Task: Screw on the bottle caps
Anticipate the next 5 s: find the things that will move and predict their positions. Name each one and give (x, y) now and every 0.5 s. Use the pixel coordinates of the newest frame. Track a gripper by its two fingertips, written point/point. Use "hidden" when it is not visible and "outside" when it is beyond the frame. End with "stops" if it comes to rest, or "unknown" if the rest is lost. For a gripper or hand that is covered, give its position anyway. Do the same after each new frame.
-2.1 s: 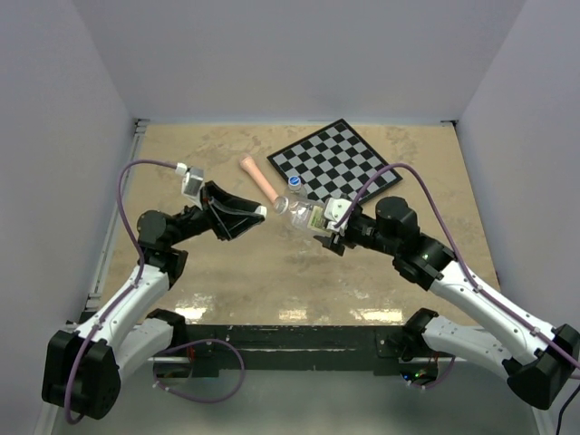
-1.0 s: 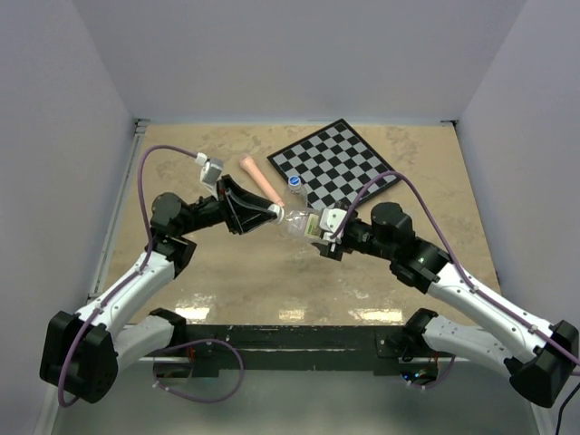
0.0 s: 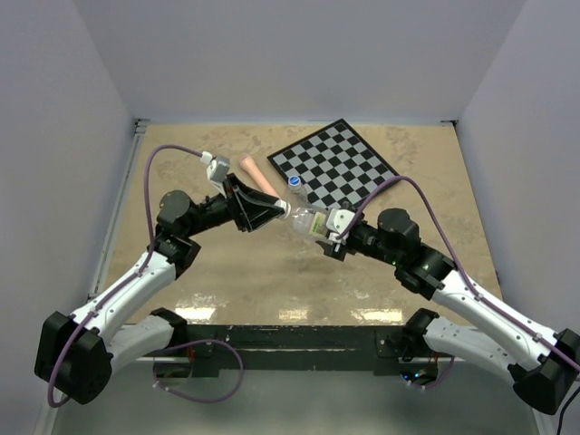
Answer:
clear bottle with green label: (313, 222) (313, 223) (313, 230) (313, 240) (313, 237) (313, 234) (314, 235) (312, 249) (311, 263) (309, 266) (307, 262)
white bottle cap: (283, 208) (283, 209) (283, 217) (283, 227) (283, 224) (284, 220) (284, 221) (284, 232) (284, 245) (279, 250) (273, 250)
robot's left gripper: (280, 202)/(284, 209) (280, 202)/(284, 211) (283, 207)/(285, 219) (283, 220)/(283, 234) (283, 217)/(284, 231) (283, 211)/(285, 224) (284, 212)/(285, 226) (286, 221)/(285, 237) (288, 242)/(281, 256) (288, 247)/(281, 258) (288, 240)/(274, 264)
robot's right gripper: (317, 238)/(326, 214) (317, 239)/(326, 214) (316, 245)/(325, 220) (316, 257)/(321, 231) (316, 256)/(322, 230) (315, 251)/(323, 225) (315, 252)/(322, 226) (314, 262)/(318, 236) (314, 280)/(313, 253) (316, 285)/(314, 259) (310, 276)/(308, 249)

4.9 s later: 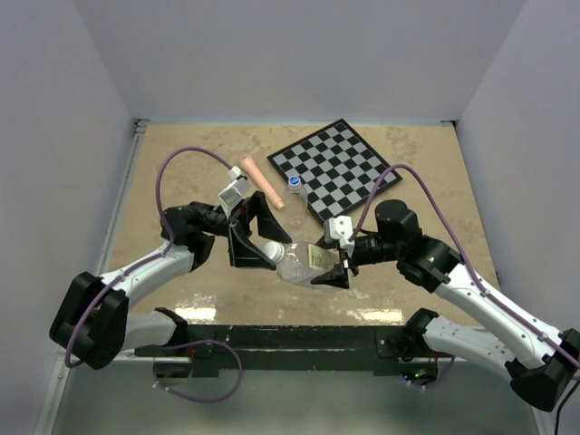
clear bottle with green label: (307, 264) (306, 253) (309, 238) (318, 212) (317, 207) (314, 208) (314, 209) (314, 210) (316, 219) (313, 236) (310, 238)
white bottle cap: (274, 252) (271, 242) (274, 226) (288, 195) (289, 191) (287, 193) (287, 194) (287, 194) (287, 205) (282, 227) (278, 230)
robot's left gripper: (290, 243)/(276, 266) (283, 233)/(269, 260) (268, 223)/(260, 257) (247, 186)/(262, 206) (251, 182)/(263, 189) (269, 188)/(283, 190) (279, 192)/(292, 194) (282, 194)/(291, 196) (286, 200)/(292, 212) (286, 220)/(286, 238) (290, 213)/(287, 252)
robot's right gripper: (311, 278)/(309, 251) (306, 268)/(305, 240) (308, 253)/(310, 224) (316, 227)/(326, 200) (320, 222)/(332, 198) (317, 226)/(328, 202) (316, 226)/(328, 202) (316, 226)/(327, 202) (316, 236)/(326, 210) (313, 253)/(318, 226) (310, 254)/(314, 226)

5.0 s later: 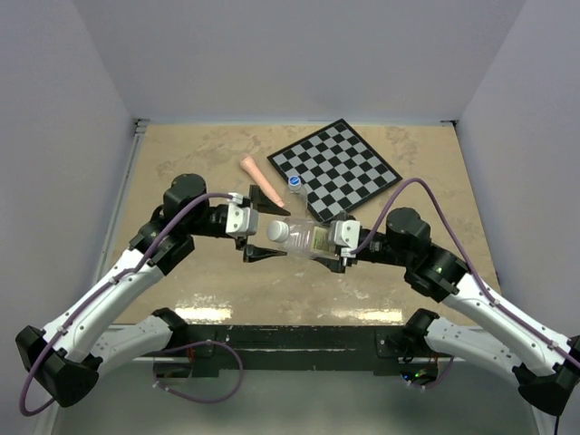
clear bottle with green label: (310, 239) (312, 223) (314, 214) (314, 213) (314, 213) (316, 216) (316, 233) (317, 226) (317, 218) (317, 211) (316, 211)
white bottle cap: (277, 231) (282, 212) (287, 201) (289, 199) (290, 198) (289, 201) (287, 223) (289, 214) (293, 204) (295, 196) (295, 197)
robot's left gripper: (290, 215)/(287, 252) (272, 198)/(284, 231) (268, 184)/(284, 193) (275, 195)/(291, 198) (284, 196)/(294, 198) (286, 197)/(294, 203) (285, 217)/(286, 234) (282, 213)/(286, 250) (276, 195)/(292, 212) (282, 187)/(299, 193) (290, 193)/(299, 196)
robot's right gripper: (310, 255)/(314, 226) (314, 239)/(323, 212) (316, 231)/(327, 206) (317, 231)/(328, 206) (318, 231)/(329, 206) (317, 233)/(327, 208) (315, 250)/(321, 223) (312, 251)/(318, 223) (320, 232)/(331, 207) stops

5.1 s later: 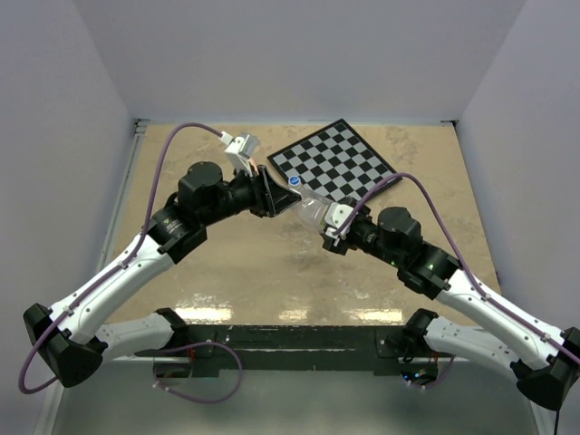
clear bottle with green label: (316, 211) (319, 219) (318, 229) (316, 232) (320, 214) (321, 205) (320, 204) (320, 209) (320, 215) (314, 235) (308, 248)
white bottle cap: (295, 197) (292, 205) (288, 217) (287, 220) (293, 200) (297, 191) (298, 189) (296, 195) (293, 201) (285, 226) (277, 242)
robot's left gripper: (290, 193)/(300, 196) (291, 198)/(299, 209) (290, 210)/(292, 228) (285, 204)/(290, 240) (274, 189)/(291, 207) (283, 186)/(300, 192) (290, 184)/(303, 188) (293, 185)/(303, 189) (292, 196)/(300, 208) (291, 218)/(292, 236) (286, 232)/(284, 255)
robot's right gripper: (321, 230)/(332, 205) (319, 237)/(329, 211) (316, 246)/(323, 219) (314, 248)/(321, 220) (321, 228)/(334, 203) (324, 223)/(338, 199) (324, 223)/(338, 199) (324, 223)/(338, 199) (320, 234)/(330, 208) (312, 256)/(316, 227) (309, 268)/(307, 239)

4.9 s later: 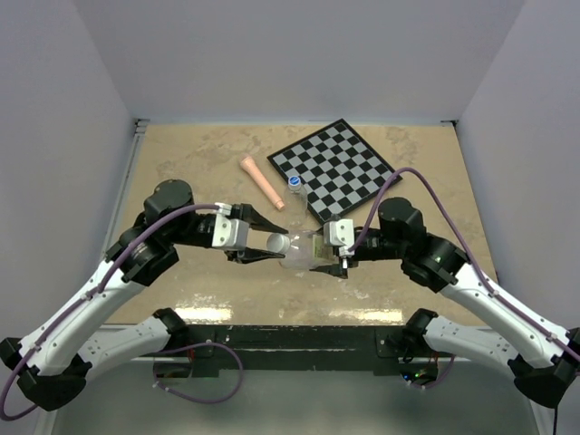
clear bottle with green label: (308, 250) (311, 236) (313, 224) (314, 217) (313, 216) (313, 217) (316, 215) (315, 224) (308, 244) (307, 253) (316, 231)
white bottle cap: (277, 244) (277, 229) (284, 210) (287, 201) (286, 200) (285, 200) (289, 198) (284, 209) (277, 239) (279, 251) (287, 221)
robot's left gripper: (288, 233)/(286, 253) (272, 203)/(282, 241) (277, 199)/(287, 229) (281, 192)/(294, 223) (280, 179)/(295, 208) (284, 179)/(296, 201) (291, 183)/(299, 198) (294, 194)/(296, 213) (293, 230)/(286, 251) (296, 242)/(287, 257) (270, 191)/(277, 234)
robot's right gripper: (309, 268)/(308, 239) (306, 251)/(309, 221) (307, 236)/(316, 209) (308, 231)/(319, 205) (307, 231)/(318, 205) (307, 231)/(318, 205) (307, 230)/(319, 204) (306, 239)/(314, 211) (303, 262)/(302, 231) (306, 271)/(300, 242) (308, 243)/(313, 213)

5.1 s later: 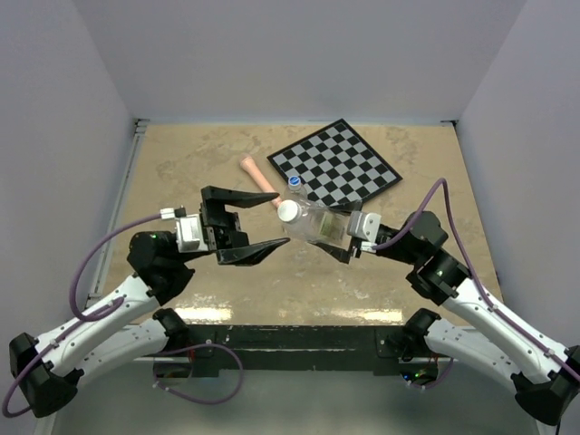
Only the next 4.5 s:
clear bottle with green label: (318, 224) (322, 213) (321, 212) (321, 211) (318, 216) (314, 225) (308, 238) (309, 239) (310, 232) (300, 234)
white bottle cap: (289, 211) (294, 196) (293, 194) (293, 193) (290, 204) (287, 221) (284, 237) (292, 228) (301, 212) (289, 210)
robot's left gripper: (277, 194)/(287, 235) (289, 175)/(308, 207) (288, 169)/(307, 197) (295, 173)/(307, 191) (306, 176)/(315, 194) (303, 208)/(304, 231) (300, 214)/(297, 255) (222, 168)/(256, 204) (176, 169)/(219, 179) (167, 170)/(210, 176)
robot's right gripper: (309, 238)/(317, 209) (311, 226)/(323, 199) (311, 226)/(323, 199) (310, 225)/(322, 199) (311, 225)/(323, 197) (306, 243)/(308, 211) (306, 254)/(302, 223) (306, 251)/(313, 224) (305, 253)/(317, 233) (294, 248)/(306, 230)

